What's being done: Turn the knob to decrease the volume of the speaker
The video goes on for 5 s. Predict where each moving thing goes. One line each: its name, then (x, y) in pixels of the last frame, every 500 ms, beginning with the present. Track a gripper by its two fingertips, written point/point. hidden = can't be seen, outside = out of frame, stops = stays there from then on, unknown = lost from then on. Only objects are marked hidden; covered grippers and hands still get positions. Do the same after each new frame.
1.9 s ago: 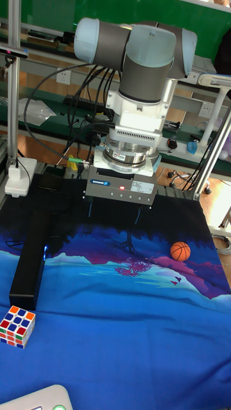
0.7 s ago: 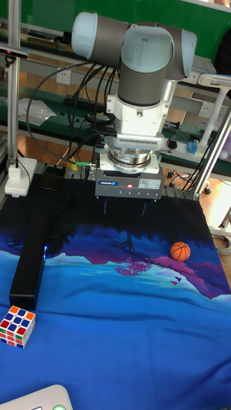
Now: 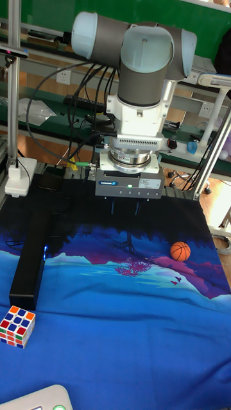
robot gripper: (112, 213)/(136, 215) (117, 215)/(125, 216) (115, 216)/(121, 216) (113, 217)/(117, 217) (113, 218)/(116, 218) (112, 220)/(116, 220) (112, 219)/(116, 219) (112, 218)/(115, 218) (119, 212)/(122, 212) (123, 206)/(126, 206) (116, 204)/(119, 204)

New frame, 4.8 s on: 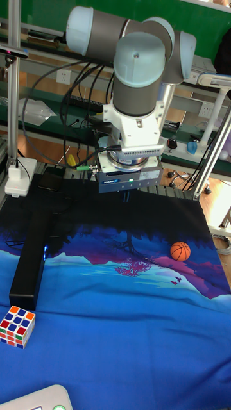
robot gripper: (124, 202)/(127, 201) (104, 209)/(108, 208) (84, 215)/(88, 215) (69, 221)/(72, 220) (69, 221)/(72, 220) (69, 222)/(71, 219) (63, 226)/(66, 224) (58, 230)/(60, 228) (52, 235)/(55, 232) (53, 232)/(55, 230) (53, 230)/(55, 227)

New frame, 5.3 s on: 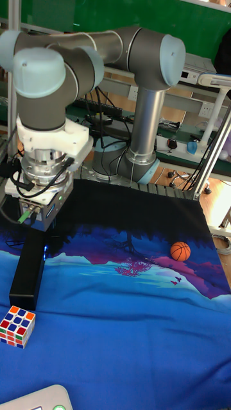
robot gripper: (53, 228)/(55, 225) (52, 234)/(54, 231) (51, 240)/(52, 238) (50, 245)/(52, 243) (51, 248)/(53, 246) (53, 250)/(55, 248) (58, 253)/(60, 251) (57, 254)/(58, 251) (51, 252)/(52, 249) (46, 250)/(47, 248) (46, 250)/(46, 247)

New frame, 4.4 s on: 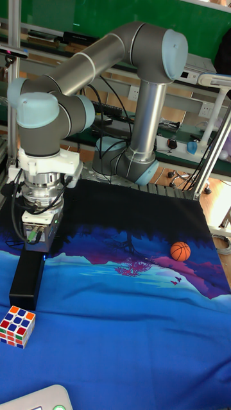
long black speaker: (31, 260) (31, 260) (31, 260) (31, 260) (31, 260) (31, 260) (32, 260) (31, 260) (29, 260) (27, 259) (26, 259)
robot gripper: (46, 250)/(47, 248) (46, 250)/(46, 247) (46, 249)/(46, 247) (45, 249)/(46, 246) (45, 249)/(46, 247) (45, 250)/(46, 248) (47, 252)/(47, 250) (45, 254)/(46, 251) (43, 254)/(44, 252) (40, 255)/(41, 253) (40, 255)/(41, 253)

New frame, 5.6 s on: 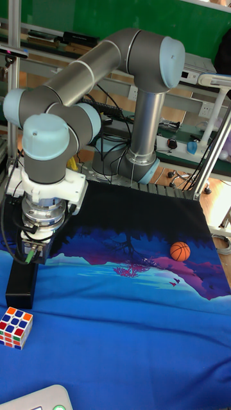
robot gripper: (40, 255)/(41, 253) (39, 250)/(40, 248) (38, 246)/(39, 243) (38, 244)/(39, 242) (38, 246)/(39, 244) (40, 246)/(41, 244) (41, 245)/(43, 243) (42, 245)/(43, 242) (40, 245)/(41, 242) stops

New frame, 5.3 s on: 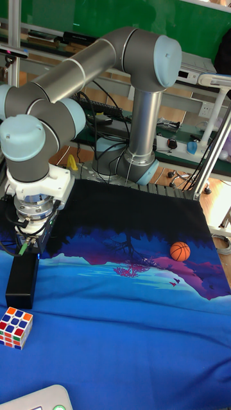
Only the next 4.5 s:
robot gripper: (39, 245)/(40, 242) (39, 247)/(40, 245) (39, 250)/(40, 248) (39, 252)/(40, 250) (37, 254)/(39, 251) (36, 255)/(37, 253) (35, 254)/(37, 252) (37, 250)/(39, 248) (41, 247)/(43, 245) (51, 244)/(53, 242)

